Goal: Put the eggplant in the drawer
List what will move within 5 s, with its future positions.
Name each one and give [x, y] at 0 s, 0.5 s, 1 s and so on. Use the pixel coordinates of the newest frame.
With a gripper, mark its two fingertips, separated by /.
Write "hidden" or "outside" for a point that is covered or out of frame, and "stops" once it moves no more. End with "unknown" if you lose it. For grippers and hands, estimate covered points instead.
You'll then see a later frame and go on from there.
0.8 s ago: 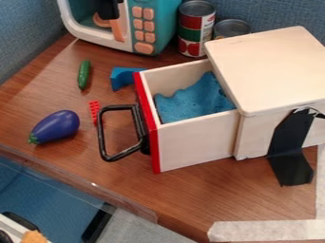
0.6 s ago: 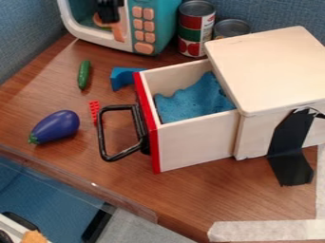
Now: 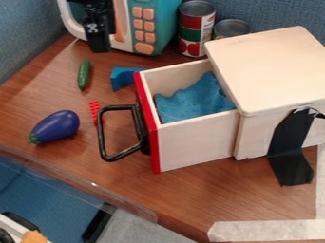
purple toy eggplant: [55, 127] [55, 127] [55, 127] [55, 127] [55, 127] [56, 127] [55, 128] [52, 131] [52, 110] [89, 69] [162, 56]
black robot gripper: [101, 51]/[106, 32] [83, 73]/[85, 52] [71, 96]/[73, 71] [62, 114]/[64, 88] [54, 134]/[55, 108] [62, 136]/[63, 111] [66, 137]/[67, 115] [64, 139]/[65, 121] [63, 119]/[65, 104] [101, 83]/[103, 68] [174, 66]/[174, 53]

